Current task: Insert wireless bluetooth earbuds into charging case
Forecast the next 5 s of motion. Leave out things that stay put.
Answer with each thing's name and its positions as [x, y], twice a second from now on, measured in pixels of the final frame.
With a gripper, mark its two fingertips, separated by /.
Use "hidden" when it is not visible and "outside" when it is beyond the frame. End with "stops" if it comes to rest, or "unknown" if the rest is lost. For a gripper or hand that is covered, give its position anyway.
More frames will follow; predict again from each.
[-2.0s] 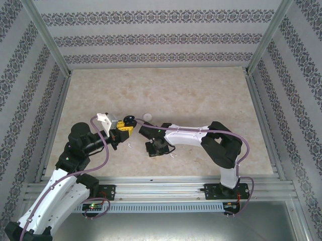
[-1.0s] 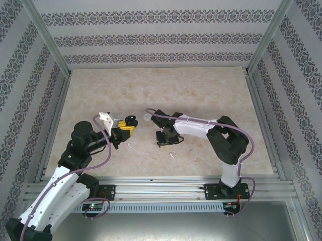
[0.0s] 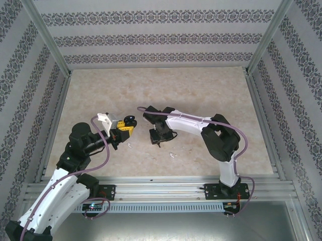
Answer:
black charging case: [130, 121] [131, 121] [131, 121] [134, 120] [139, 117] stops
robot's left gripper: [130, 125]/[132, 127] [131, 125]/[133, 127] [131, 125]/[133, 127] [134, 123]/[136, 126] [139, 119]/[141, 121] [140, 117]/[141, 120] stops
robot's right gripper: [155, 142]/[161, 141] [156, 144]/[161, 143] [157, 143]/[159, 142] [160, 123]/[162, 122] [154, 112]/[156, 112] [146, 109]/[148, 108] [143, 110]/[145, 109] stops

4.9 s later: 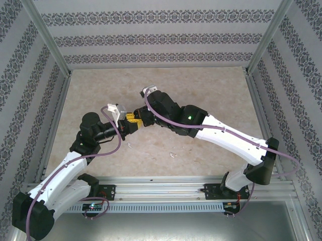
black charging case: [139, 115] [139, 115] [139, 115] [141, 116] [145, 116] [144, 115] [129, 113] [124, 117] [124, 123] stops
robot's left gripper: [140, 117]/[142, 119] [140, 117]/[142, 119] [140, 117]/[142, 119] [141, 118]/[142, 121] [146, 118]/[147, 121] [145, 116]/[146, 118] [126, 111]/[128, 111] [123, 120]/[125, 119] [119, 124]/[126, 122] [117, 122]/[125, 119] [118, 121]/[126, 119]
robot's right gripper: [141, 110]/[142, 110] [140, 113]/[142, 112] [137, 114]/[147, 111] [150, 102]/[159, 102] [143, 109]/[146, 110] [151, 110]/[154, 110] [163, 111]/[171, 111] [150, 113]/[160, 112] [142, 116]/[152, 112] [144, 121]/[154, 116] [144, 122]/[153, 117]

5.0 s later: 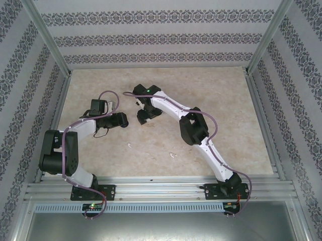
white charging case: [147, 117] [147, 117] hidden hidden [134, 121] [131, 120] [131, 119] [133, 116] [133, 110] stops
robot's left gripper: [118, 121]/[126, 119] [120, 119]/[127, 117] [121, 115]/[128, 113] [123, 109]/[129, 109] [126, 116]/[130, 115] [129, 119]/[132, 118] [134, 120]/[134, 120] [133, 118]/[134, 118] [132, 110]/[133, 111] [132, 109]/[133, 110] [135, 111]/[135, 112]
robot's right gripper: [144, 122]/[153, 117] [145, 120]/[152, 116] [145, 125]/[150, 121] [140, 120]/[145, 115] [134, 125]/[138, 118] [132, 124]/[135, 117] [133, 124]/[137, 117] [139, 120]/[147, 109] [142, 111]/[150, 105] [136, 115]/[142, 110] [139, 103]/[145, 101]

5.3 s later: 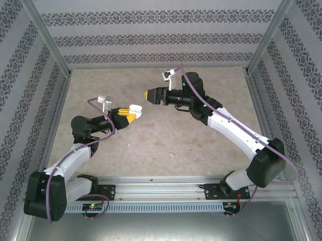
white charging case: [135, 111] [124, 107] [99, 119] [97, 125] [98, 126] [100, 126] [105, 125] [116, 121] [135, 119] [156, 109] [159, 105]
white earbud: [130, 146] [130, 146] [130, 146] [130, 146] [130, 146] [131, 145] [142, 141] [165, 131] hidden hidden [160, 103]
robot's left gripper: [135, 112]/[135, 113] [125, 108]/[127, 110] [98, 122]/[101, 123] [96, 129]/[99, 130] [97, 130]/[100, 131] [99, 130]/[102, 131] [104, 128]/[107, 129] [116, 124]/[118, 125] [134, 121]/[136, 122] [155, 110]/[157, 111] [160, 106]/[162, 108]
robot's right gripper: [144, 94]/[150, 93] [143, 113]/[151, 112] [128, 136]/[136, 134] [123, 145]/[131, 141] [125, 145]/[131, 141] [128, 145]/[131, 143] [141, 139]/[144, 137] [163, 129]/[166, 128] [166, 114]/[169, 113] [169, 103]/[172, 103] [161, 98]/[164, 98]

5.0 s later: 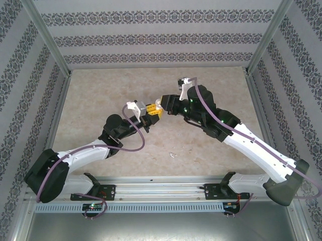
robot's right gripper: [161, 98]/[163, 98] [158, 98]/[160, 98] [156, 99]/[158, 100] [156, 101]/[159, 101] [157, 103]/[160, 103] [156, 103]/[162, 104] [164, 97]/[169, 98] [162, 104]/[164, 104] [162, 107]/[164, 107] [163, 108]/[164, 108] [166, 108]/[168, 109]

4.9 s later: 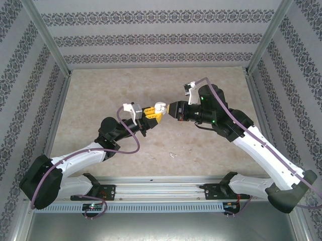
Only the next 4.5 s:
robot's right gripper: [167, 108]/[169, 109] [164, 109]/[167, 109] [165, 107]/[167, 108] [164, 107]/[166, 107] [161, 108]/[164, 108] [160, 109]/[164, 109] [160, 110]/[163, 110] [156, 112]/[160, 112] [163, 107]/[167, 107] [159, 109]/[166, 109]

